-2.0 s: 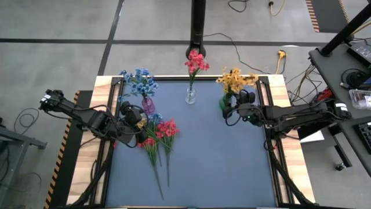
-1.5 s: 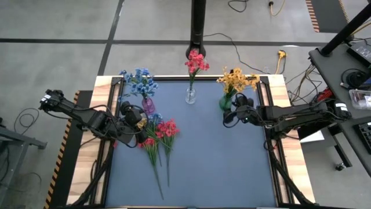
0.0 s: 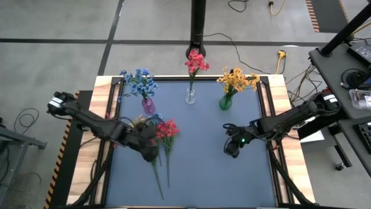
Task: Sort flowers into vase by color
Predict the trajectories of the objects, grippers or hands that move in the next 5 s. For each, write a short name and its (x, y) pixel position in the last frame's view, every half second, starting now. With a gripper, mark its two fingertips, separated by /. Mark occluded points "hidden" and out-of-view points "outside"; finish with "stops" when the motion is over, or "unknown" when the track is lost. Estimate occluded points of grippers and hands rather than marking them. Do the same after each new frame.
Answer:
red flower stem: (151, 156) (151, 156) (151, 156) (151, 156) (152, 151) (153, 147) (154, 143) (180, 146) (199, 147) (194, 144) (190, 141)
red flower stem: (168, 142) (168, 142) (168, 142) (168, 142) (174, 147) (180, 152) (185, 157) stops
yellow flower stem: (141, 133) (141, 133) (141, 133) (141, 133) (148, 133) (155, 133) (161, 134) stops
blue flower stem: (155, 131) (155, 131) (155, 131) (155, 131) (161, 134) (166, 137) (171, 140) stops
robot's left gripper: (154, 137)/(158, 147) (151, 153)/(157, 163) (148, 164)/(158, 170) (149, 168)/(158, 171) (151, 171)/(154, 172) (140, 180)/(140, 180) (137, 162)/(137, 162) (177, 152)/(177, 152) (190, 147)/(190, 147) (180, 146)/(180, 146) (181, 142)/(181, 142)
robot's right gripper: (224, 152)/(227, 147) (224, 152)/(227, 146) (224, 151)/(226, 145) (224, 151)/(226, 145) (225, 152)/(226, 145) (224, 151)/(226, 145) (224, 150)/(225, 143) (220, 145)/(222, 138) (213, 146)/(213, 138) (208, 144)/(207, 135) (205, 144)/(204, 135)

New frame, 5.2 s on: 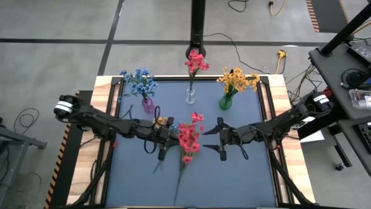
red flower stem: (188, 140) (189, 137) (190, 134) (194, 128) (202, 117) (202, 99) (200, 79) (198, 74) (195, 71) (193, 69) (192, 73)
robot's left gripper: (185, 143)/(185, 143) (188, 141)/(188, 141) (190, 139)/(190, 139) (190, 136)/(190, 136) (186, 133)/(186, 140) (173, 116)/(175, 126) (173, 114)/(174, 124) (170, 112)/(172, 122) (167, 110)/(170, 119) stops
robot's right gripper: (203, 145)/(202, 135) (194, 140)/(196, 131) (187, 140)/(188, 131) (187, 134)/(187, 134) (192, 125)/(192, 125) (200, 84)/(200, 84) (197, 78)/(197, 78) (189, 79)/(189, 79) (191, 74)/(191, 74) stops

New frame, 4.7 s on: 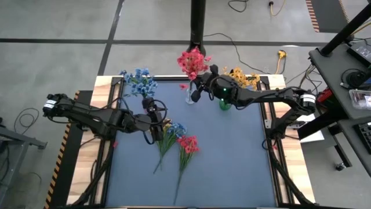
red flower stem: (192, 70) (192, 75) (193, 78) stops
robot's left gripper: (167, 110)/(170, 119) (167, 110)/(170, 119) (167, 110)/(170, 119) (165, 111)/(169, 120) (160, 131)/(163, 139) (145, 146)/(151, 152) (153, 151)/(158, 157) (156, 146)/(162, 151) (157, 145)/(163, 150) (153, 147)/(158, 151) (148, 146)/(153, 152)
robot's right gripper: (190, 75)/(190, 75) (190, 78)/(192, 75) (192, 86)/(198, 78) (197, 93)/(204, 83) (200, 97)/(206, 86) (207, 115)/(209, 102) (211, 128)/(211, 114) (218, 133)/(220, 121) (222, 134)/(225, 123) stops

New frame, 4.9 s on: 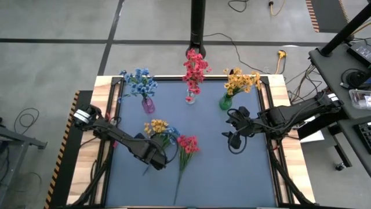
yellow flower stem: (157, 136) (157, 136) (154, 135) (154, 135) (154, 135) (154, 135) (154, 135) (154, 135) (154, 135) (157, 136) (166, 139)
robot's left gripper: (148, 146)/(153, 152) (147, 147)/(152, 152) (138, 145)/(143, 151) (143, 151)/(147, 157) (148, 149)/(152, 155) (148, 148)/(152, 154) (141, 145)/(145, 150) (141, 144)/(146, 150) (141, 145)/(147, 151) (144, 147)/(149, 152) (146, 149)/(147, 150)
robot's right gripper: (222, 133)/(226, 123) (222, 134)/(226, 123) (222, 133)/(226, 122) (221, 133)/(224, 122) (220, 133)/(224, 123) (220, 133)/(224, 123) (220, 133)/(224, 123) (219, 133)/(223, 123) (219, 133)/(223, 123) (221, 135)/(224, 124) (226, 141)/(229, 130)

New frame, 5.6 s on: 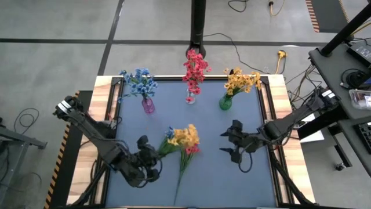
yellow flower stem: (177, 142) (201, 147) (209, 143) (227, 125) (245, 106) (249, 93) (246, 88) (245, 87) (243, 87) stops
robot's left gripper: (164, 154)/(164, 154) (190, 153)/(190, 153) (198, 149)/(198, 150) (199, 145)/(200, 150) (185, 128)/(187, 139) (181, 107)/(185, 117) (178, 109)/(182, 118) (175, 110)/(178, 119) (175, 108)/(178, 116) (175, 104)/(177, 113) (173, 106)/(175, 114)
robot's right gripper: (220, 148)/(221, 136) (207, 154)/(206, 140) (197, 158)/(197, 146) (196, 147)/(196, 147) (223, 116)/(223, 115) (242, 91)/(242, 91) (235, 89)/(235, 89) (236, 85)/(236, 85) (234, 87)/(234, 87) stops

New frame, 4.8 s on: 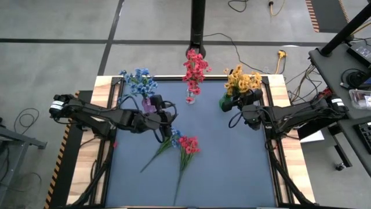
yellow flower stem: (241, 86) (241, 86) (240, 87) (239, 87) (235, 89) stops
robot's right gripper: (233, 86)/(233, 86) (233, 86)/(233, 86) (233, 87)/(233, 87) (232, 88)/(232, 88) (228, 90)/(229, 90) (228, 90)/(228, 90) (227, 91)/(229, 90) (223, 92)/(228, 90) (226, 92)/(227, 92) stops

